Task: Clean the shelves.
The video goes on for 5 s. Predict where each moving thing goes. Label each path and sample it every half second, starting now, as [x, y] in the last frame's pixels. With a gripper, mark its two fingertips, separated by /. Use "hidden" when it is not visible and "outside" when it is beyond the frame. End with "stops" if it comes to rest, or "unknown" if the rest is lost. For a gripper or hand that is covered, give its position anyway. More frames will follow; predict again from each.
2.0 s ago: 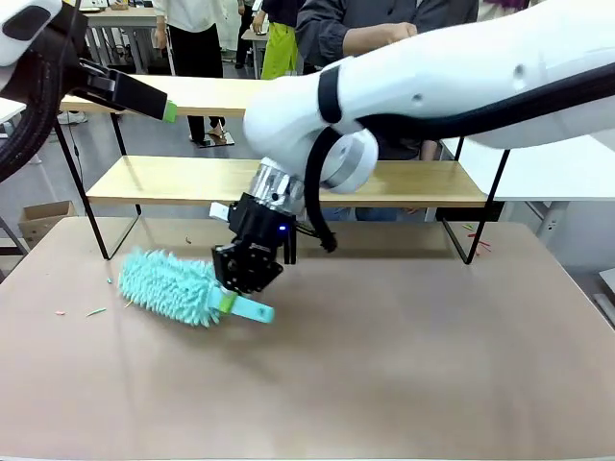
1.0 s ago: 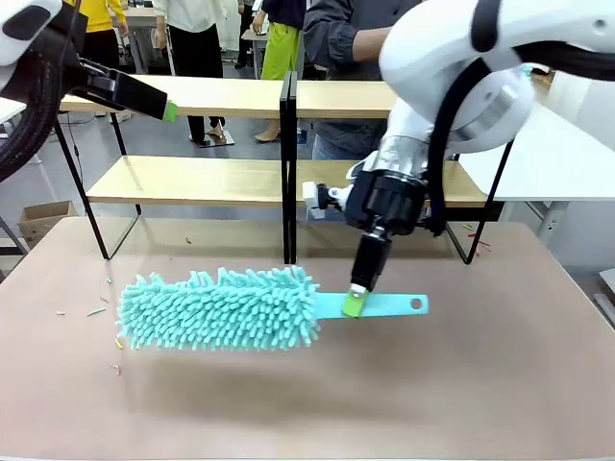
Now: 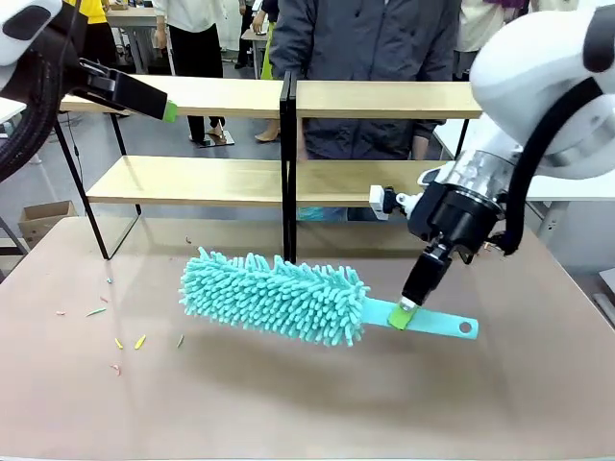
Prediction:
turquoise microfiber duster: [307, 302] [394, 226] [348, 249] [301, 273] [262, 287] [253, 262] [238, 245] [220, 245] [206, 275] [211, 295] [238, 286]
red scrap: [188, 240] [188, 240] [188, 240] [188, 240] [188, 240] [188, 240] [188, 240] [188, 240] hidden hidden [151, 339]
robot's right gripper: [394, 326]/[393, 325] [471, 285]/[472, 285] [517, 230]/[519, 230] [399, 326]/[398, 327] [339, 318]/[336, 319] [294, 292]/[289, 292] [271, 271]/[265, 271] [246, 275]/[241, 275] [241, 297]/[235, 297] [280, 303]/[276, 303] [322, 314]/[321, 313]

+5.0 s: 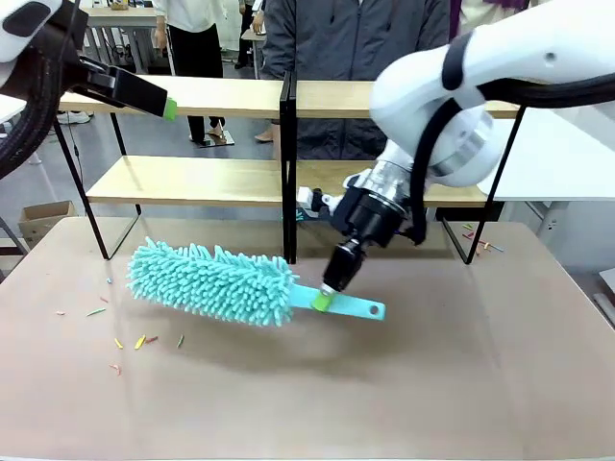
turquoise microfiber duster: [238, 286] [328, 317] [418, 250] [533, 149] hidden hidden hidden hidden hidden [423, 278] [457, 314]
robot's left gripper: [175, 111]/[118, 91] [175, 111]/[118, 91] [175, 111]/[118, 92] [175, 110]/[118, 91] [175, 111]/[118, 91] [175, 111]/[118, 91] [175, 111]/[118, 91] [182, 119]/[127, 101] [110, 183]/[101, 198] [10, 244]/[24, 287] outside/[11, 282]
robot's right gripper: [322, 314]/[321, 313] [429, 364]/[429, 365] [412, 347]/[412, 348] outside outside outside outside outside [553, 251]/[556, 254] [484, 303]/[485, 307] [549, 330]/[552, 335]

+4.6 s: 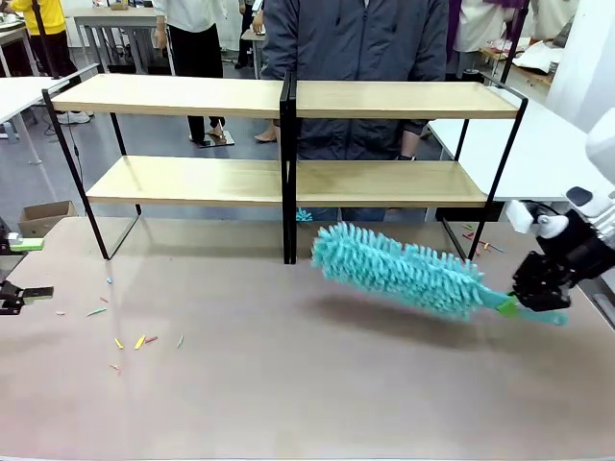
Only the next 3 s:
turquoise microfiber duster: [423, 278] [466, 324] [469, 333] stops
robot's left gripper: [34, 249]/[44, 293] outside/[6, 281] outside/[11, 285] stops
robot's right gripper: [496, 306]/[497, 310] [555, 331]/[558, 336] [552, 315]/[566, 339] [575, 304]/[585, 300] outside [564, 249]/[592, 217] [563, 249]/[591, 218]

